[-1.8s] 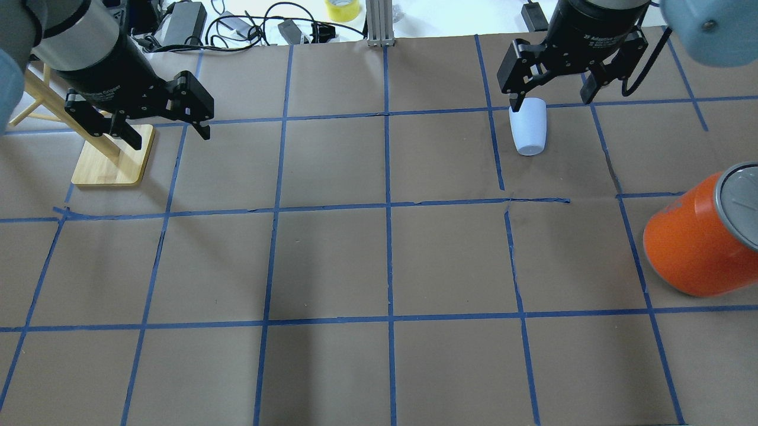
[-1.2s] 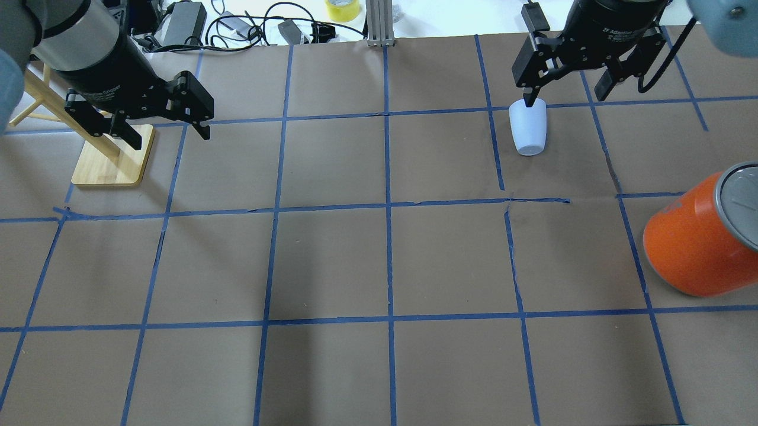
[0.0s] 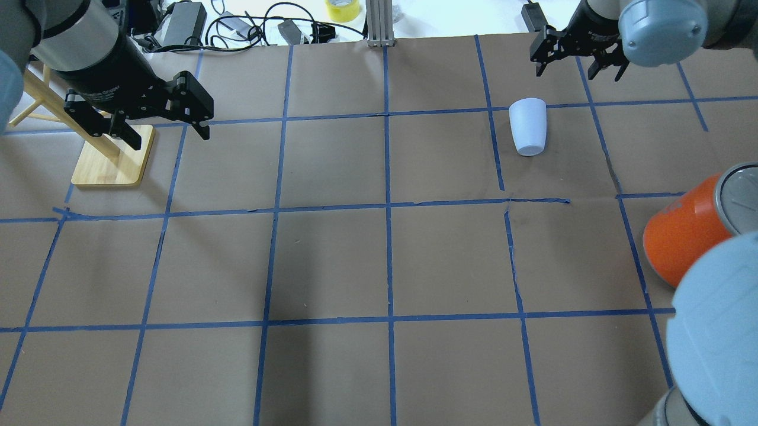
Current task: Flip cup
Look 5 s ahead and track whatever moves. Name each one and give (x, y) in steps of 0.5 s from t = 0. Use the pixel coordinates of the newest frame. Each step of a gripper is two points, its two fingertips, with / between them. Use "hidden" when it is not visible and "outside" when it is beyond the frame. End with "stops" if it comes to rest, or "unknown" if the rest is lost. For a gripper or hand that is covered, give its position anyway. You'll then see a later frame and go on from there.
pale blue cup: (528, 125) (528, 125) (528, 125) (528, 125) (528, 124) (508, 120) (444, 135) (389, 162) (360, 189) (354, 198) (354, 198)
robot's left gripper: (143, 145)/(205, 134) (142, 144)/(204, 134) (140, 143)/(203, 133) (137, 143)/(200, 133) (137, 144)/(200, 133) (138, 144)/(200, 133) (118, 142)/(181, 132) (83, 141)/(148, 131) stops
robot's right gripper: (538, 77)/(584, 80) (527, 92)/(569, 95) (518, 105)/(558, 108) (511, 112)/(549, 115) (508, 117)/(543, 118) (492, 107)/(526, 101) (408, 136)/(435, 115) (366, 173)/(381, 143) (347, 206)/(355, 174) (347, 213)/(353, 180) (345, 215)/(353, 178)

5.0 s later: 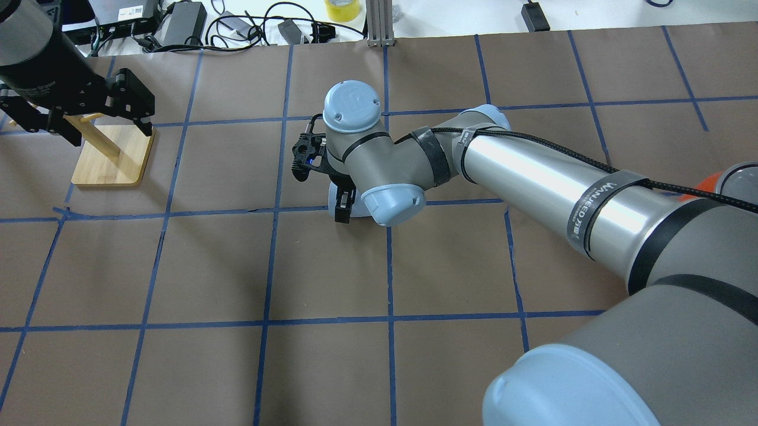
pale blue cup: (354, 198) (354, 198) (354, 198) (354, 198) (354, 198) (354, 198) (354, 198) (354, 198) (350, 196) (329, 186) (285, 152)
robot's left gripper: (83, 141)/(148, 132) (84, 143)/(149, 133) (95, 144)/(158, 133) (182, 144)/(231, 129) (272, 160)/(308, 140) (315, 181)/(349, 164) (325, 191)/(358, 176) (331, 198)/(362, 183) (342, 196)/(358, 188) (337, 170)/(341, 168) (304, 142)/(306, 141)
robot's right gripper: (346, 215)/(353, 178) (348, 218)/(355, 180) (356, 196)/(366, 155) (433, 156)/(454, 114) (476, 122)/(517, 88) (499, 103)/(552, 78) (526, 97)/(589, 80) (523, 95)/(591, 89) stops

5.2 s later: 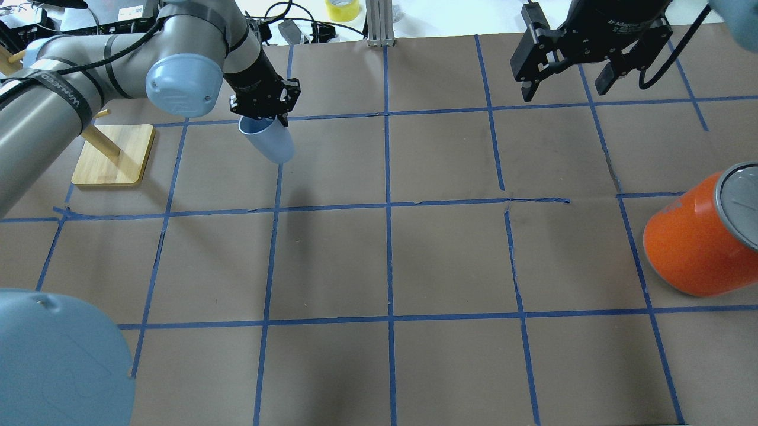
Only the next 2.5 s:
pale blue cup: (268, 137) (230, 127) (215, 131) (215, 139) stops
robot's left gripper: (283, 125)/(286, 124) (236, 109)/(239, 109) (227, 123)/(229, 122) (219, 128)/(234, 126) (189, 119)/(234, 113) (159, 111)/(215, 102)

